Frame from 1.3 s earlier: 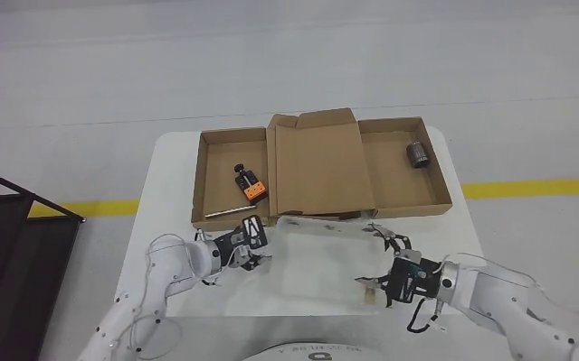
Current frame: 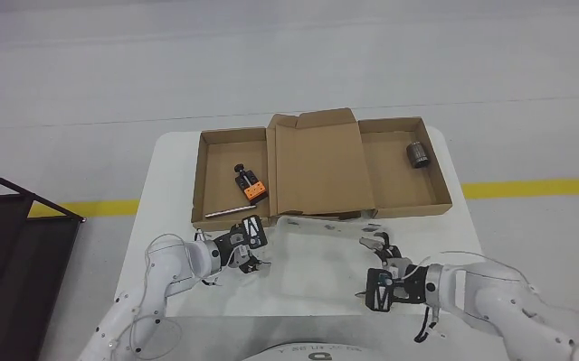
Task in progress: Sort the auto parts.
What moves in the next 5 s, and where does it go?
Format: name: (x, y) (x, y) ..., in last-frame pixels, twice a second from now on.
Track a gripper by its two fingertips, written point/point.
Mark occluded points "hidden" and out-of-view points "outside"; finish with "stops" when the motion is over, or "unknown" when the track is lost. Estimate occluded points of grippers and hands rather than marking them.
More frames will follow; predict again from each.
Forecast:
small brass-colored cylindrical part: hidden hidden (370, 295) (370, 295) (370, 295) (370, 295) (370, 291) (361, 282) (356, 281) (352, 277) (351, 281)
right gripper: (359, 240)/(355, 294) (354, 242)/(356, 293) (349, 246)/(356, 294) (349, 248)/(357, 296) (351, 251)/(360, 298) (355, 253)/(365, 299) (356, 253)/(366, 295) (346, 251)/(356, 286) (344, 253)/(350, 284) (341, 251)/(347, 282) (337, 250)/(346, 286)

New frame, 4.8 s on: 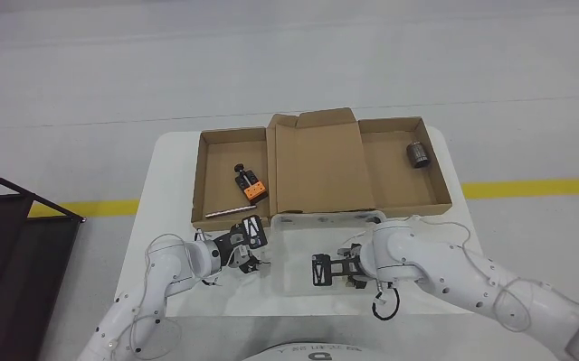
small brass-colored cylindrical part: (351, 281) (350, 282) (351, 279) (354, 280) (356, 275) (346, 272) (341, 276) (341, 282) (357, 246) (380, 190) (382, 180)
right gripper: (337, 251)/(346, 285) (337, 248)/(346, 287) (339, 249)/(346, 284) (343, 248)/(350, 286) (347, 254)/(353, 281) (335, 256)/(341, 282) (331, 261)/(336, 288) (335, 269)/(337, 293) (353, 233)/(350, 257) (379, 179)/(372, 198) (383, 172)/(375, 183)

